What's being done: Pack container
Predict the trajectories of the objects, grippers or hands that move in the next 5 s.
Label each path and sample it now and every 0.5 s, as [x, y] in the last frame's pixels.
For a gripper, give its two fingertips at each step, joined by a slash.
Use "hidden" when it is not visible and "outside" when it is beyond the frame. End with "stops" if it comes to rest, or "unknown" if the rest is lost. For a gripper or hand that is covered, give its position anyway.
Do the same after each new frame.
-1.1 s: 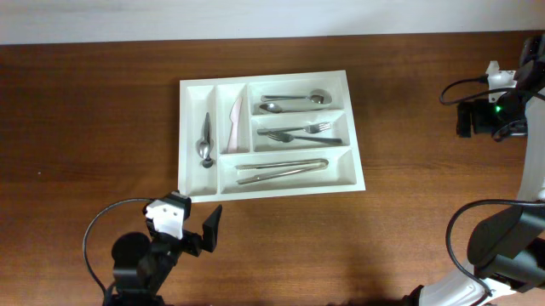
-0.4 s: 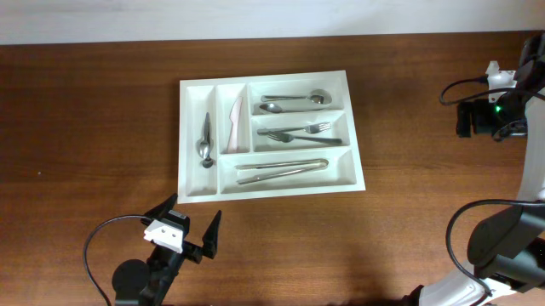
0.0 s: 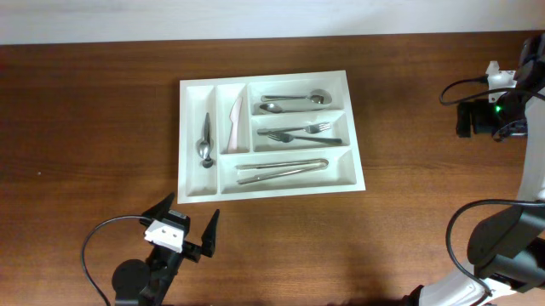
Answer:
robot's left gripper: [175, 194]/[217, 211] [157, 193]/[203, 204] [143, 195]/[190, 200] stops
robot's right gripper: [459, 131]/[506, 131] [459, 131]/[506, 131] [460, 131]/[506, 131] [460, 131]/[506, 131] [459, 131]/[506, 131] [464, 96]/[510, 95] [388, 66]/[438, 45] [382, 144]/[437, 124] [382, 176]/[438, 160] [381, 184]/[436, 170] [369, 191]/[415, 174]

